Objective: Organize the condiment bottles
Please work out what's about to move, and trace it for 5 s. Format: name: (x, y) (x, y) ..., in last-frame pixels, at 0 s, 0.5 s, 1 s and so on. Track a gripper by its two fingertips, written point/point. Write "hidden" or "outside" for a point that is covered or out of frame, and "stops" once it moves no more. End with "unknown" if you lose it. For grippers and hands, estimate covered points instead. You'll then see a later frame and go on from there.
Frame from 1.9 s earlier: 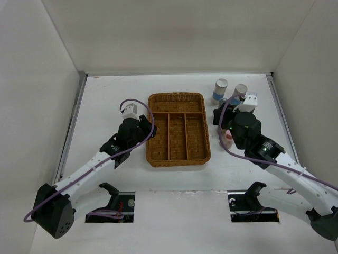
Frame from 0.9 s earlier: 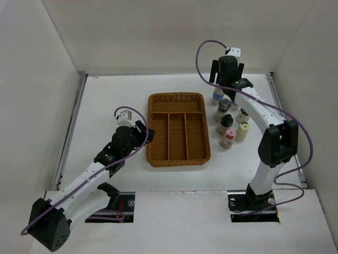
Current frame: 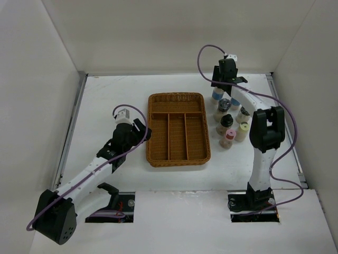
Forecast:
blue-label silver-cap bottle: (219, 91) (209, 74) (191, 83) (174, 92) (159, 101) stops
clear-top grinder bottle: (222, 110) (222, 110) (222, 110) (222, 110) (222, 110) (222, 110) (222, 110) (222, 110) (206, 109) (168, 118) (158, 119)
robot's left gripper: (141, 133)/(150, 130) (136, 129)/(144, 125) (134, 133)/(142, 129) (134, 134)/(142, 129) (135, 135)/(143, 130) (136, 131)/(144, 127) (136, 129)/(142, 125) (137, 131)/(144, 126) (129, 131)/(136, 126) (124, 135)/(131, 130) (125, 135)/(132, 130)
robot's right gripper: (215, 83)/(226, 84) (204, 69)/(217, 69) (157, 78)/(169, 75) (154, 92)/(165, 88) (150, 97)/(164, 93) (172, 85)/(186, 82) (218, 94)/(236, 97) (217, 103)/(229, 105) (210, 93)/(223, 94) (159, 109)/(171, 104) (152, 117)/(164, 112)

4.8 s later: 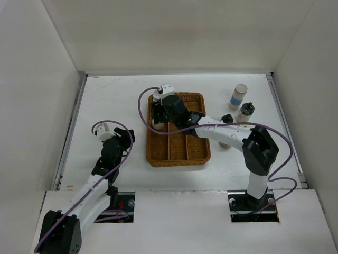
black-cap jar of tan spice: (225, 124) (225, 124) (225, 124) (225, 124) (225, 124) (223, 116) (198, 117) (165, 132) (158, 140) stops
robot's right gripper: (152, 114)/(164, 110) (152, 114)/(164, 110) (153, 115)/(168, 110) (219, 99)/(234, 102) (221, 116)/(236, 118) (221, 117)/(232, 120) (197, 105)/(210, 105) (162, 124)/(173, 121) (154, 136)/(165, 132) (151, 133)/(166, 126) (234, 92)/(248, 98)

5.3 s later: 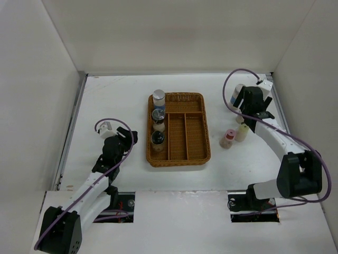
black-cap jar of white spice: (245, 113) (245, 113) (240, 109) (227, 104) (194, 110) (178, 117) stops
pink-cap bottle: (228, 139) (228, 139) (228, 139) (228, 139) (228, 139) (228, 139) (228, 139) (228, 139) (228, 139) (228, 139) (220, 129)
robot's left gripper: (128, 137)/(135, 131) (129, 139)/(136, 134) (129, 139)/(136, 134) (129, 138)/(136, 133) (129, 138)/(137, 133) (129, 138)/(137, 133) (129, 138)/(137, 133) (130, 138)/(137, 133) (134, 138)/(141, 134) stops
robot's right gripper: (241, 101)/(256, 107) (240, 106)/(254, 112) (242, 105)/(253, 110) (227, 94)/(240, 97) (185, 103)/(197, 102) (174, 112)/(186, 111) (170, 114)/(184, 112) (193, 106)/(198, 106) (221, 123)/(235, 125) (226, 131)/(237, 135) (218, 122)/(228, 124)

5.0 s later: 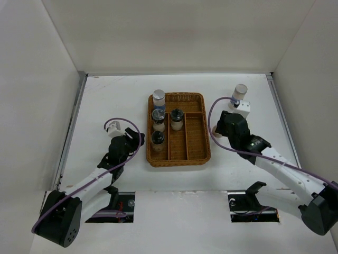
pink-cap bottle: (220, 129) (197, 118) (195, 120) stops
yellow-cap bottle: hidden (242, 132) (242, 132) hidden (240, 132) (236, 132) (204, 133) (196, 137) stops
robot's right gripper: (218, 122)/(228, 124) (196, 113)/(205, 113) (189, 116)/(202, 116) (223, 102)/(237, 106) (239, 119)/(252, 124) (237, 121)/(246, 125) (203, 122)/(212, 123) (191, 129)/(201, 129) (198, 115)/(214, 115) (234, 89)/(251, 94) (232, 85)/(248, 90)

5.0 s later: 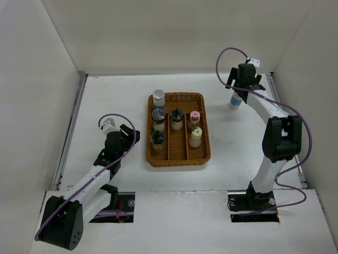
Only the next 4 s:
blue-label silver-cap bottle: (238, 97) (238, 97) (213, 82) (198, 93) (192, 98) stops
robot's left gripper: (131, 136)/(138, 131) (131, 136)/(138, 131) (131, 136)/(138, 131) (128, 134)/(136, 129) (128, 135)/(135, 129) (128, 135)/(135, 129) (125, 138)/(138, 128) (122, 137)/(135, 127) (120, 137)/(134, 126)
robot's right gripper: (232, 84)/(248, 89) (234, 90)/(245, 93) (209, 75)/(222, 76) (188, 87)/(200, 86) (187, 94)/(198, 92) (184, 92)/(200, 91) (188, 83)/(207, 82) (224, 116)/(241, 122) (224, 120)/(239, 128)

